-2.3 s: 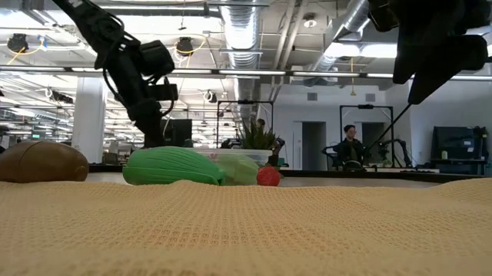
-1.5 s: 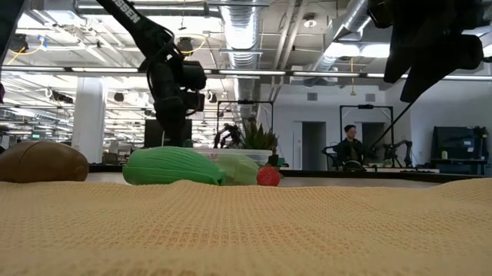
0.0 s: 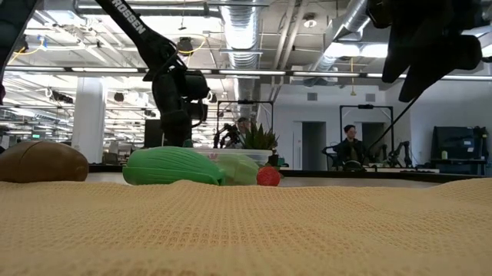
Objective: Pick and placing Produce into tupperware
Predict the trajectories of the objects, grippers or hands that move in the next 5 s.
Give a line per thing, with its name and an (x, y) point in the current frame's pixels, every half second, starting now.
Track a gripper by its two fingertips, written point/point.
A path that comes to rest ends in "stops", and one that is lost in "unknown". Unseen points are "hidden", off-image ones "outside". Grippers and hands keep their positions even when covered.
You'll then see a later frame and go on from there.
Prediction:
red toy fruit piece: hidden hidden hidden hidden hidden hidden (197, 130) (206, 119) (212, 114) (208, 118) (196, 127)
robot's left gripper: (185, 160)/(184, 158) (183, 170)/(182, 169) (178, 173)/(177, 172) (177, 173)/(176, 172) (178, 172)/(177, 172) (175, 173)/(175, 172) (187, 148)/(187, 146) (205, 120)/(205, 113) (217, 115)/(215, 108) (205, 124)/(202, 118) (200, 124)/(196, 119)
robot's right gripper: (387, 82)/(402, 100) (384, 82)/(400, 99) (384, 82)/(399, 99) (384, 82)/(399, 99) (384, 82)/(399, 99) (384, 83)/(400, 100) (381, 84)/(397, 100) (379, 85)/(393, 100) (373, 88)/(386, 101) stops

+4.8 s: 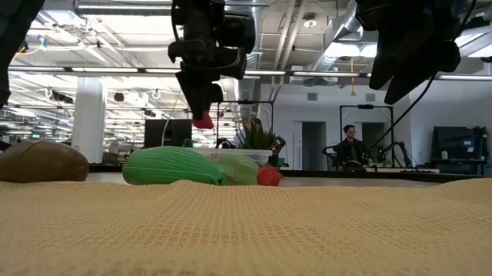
red toy fruit piece: (203, 120) (187, 137) (192, 139) (195, 141) hidden hidden hidden hidden hidden hidden hidden
robot's left gripper: (201, 125)/(197, 119) (188, 139)/(181, 135) (190, 145)/(184, 142) (196, 145)/(191, 142) (191, 145)/(183, 139) (129, 101)/(117, 88) (125, 77)/(121, 63) (92, 104)/(90, 88) (92, 106)/(89, 90) (97, 102)/(95, 86) (97, 102)/(95, 86)
robot's right gripper: (374, 89)/(387, 102) (374, 89)/(387, 102) (370, 90)/(383, 103) (369, 90)/(383, 103) (368, 89)/(382, 102) (361, 89)/(373, 102) (338, 84)/(351, 97) (315, 100)/(333, 121) (277, 128)/(304, 150) (268, 133)/(295, 147) (253, 153)/(282, 162)

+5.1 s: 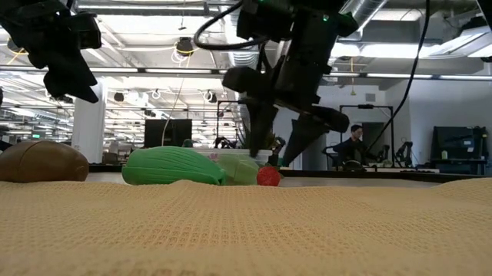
red toy strawberry: (268, 176) (268, 176) (271, 176) (275, 176) (278, 176) (283, 177) (284, 178) (283, 178) (278, 178) (267, 176) (265, 176)
robot's right gripper: (256, 156)/(284, 164) (257, 169)/(285, 176) (263, 171)/(283, 175) (266, 172)/(280, 175) (268, 174)/(293, 179) (275, 186)/(296, 189) (277, 186)/(294, 189) (279, 187)/(293, 188) (280, 186)/(292, 188) (260, 179)/(284, 183) (253, 177)/(284, 183)

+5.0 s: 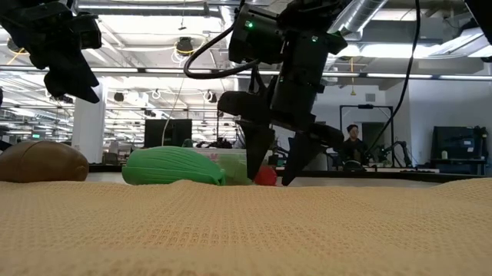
red toy strawberry: (265, 176) (265, 176) (267, 176) (268, 176) (268, 176) (269, 176) (270, 176) (270, 176) (270, 172) (265, 151) (240, 107)
robot's right gripper: (253, 177)/(284, 183) (250, 174)/(279, 181) (256, 175)/(272, 179) (257, 175)/(271, 179) (256, 176)/(274, 180) (260, 177)/(278, 181) (260, 177)/(277, 181) (261, 178)/(277, 181) (263, 178)/(278, 182) (256, 156)/(272, 162) (232, 103)/(246, 114)

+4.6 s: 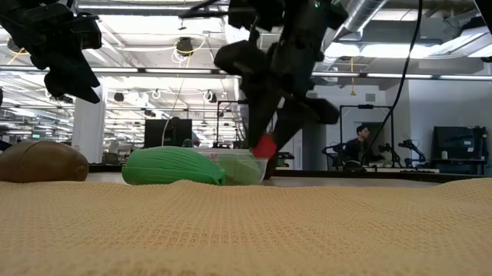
red toy strawberry: (264, 146) (234, 97) (230, 89) (238, 102) (223, 106) (202, 113) (191, 122) hidden hidden hidden hidden
robot's left gripper: (98, 102)/(97, 88) (99, 102)/(98, 88) (99, 102)/(98, 88) (99, 102)/(99, 89) (100, 103)/(100, 89) (100, 103)/(100, 89) (100, 103)/(100, 89) (100, 103)/(100, 89) (99, 103)/(101, 89) (114, 89)/(116, 72) (112, 85)/(112, 64)
robot's right gripper: (254, 146)/(270, 153) (227, 95)/(241, 106) (224, 86)/(236, 96) (232, 101)/(242, 107) (220, 106)/(231, 112) (196, 110)/(206, 119) (184, 119)/(196, 129) (177, 115)/(192, 128) (194, 113)/(212, 127) (269, 92)/(282, 101) (326, 64)/(333, 71)

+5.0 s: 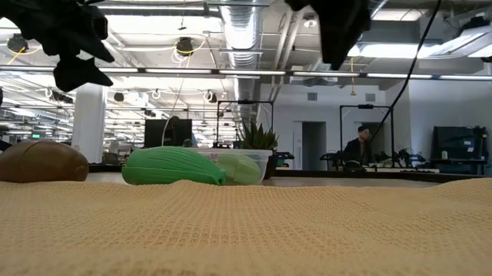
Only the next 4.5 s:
robot's left gripper: (112, 85)/(112, 64) (136, 75)/(131, 50) (145, 75)/(136, 44) (155, 48)/(144, 10) (154, 41)/(142, 1) (96, 89)/(74, 51) (87, 115)/(53, 95) (69, 135)/(30, 120) (71, 139)/(30, 126) (73, 150)/(23, 140)
robot's right gripper: (326, 64)/(333, 71) (379, 32)/(385, 37) (429, 32)/(436, 41) (393, 37)/(399, 60) (322, 16)/(322, 41) (309, 28)/(309, 49) (311, 0)/(310, 21) outside/(316, 16) outside/(317, 19) outside/(317, 20)

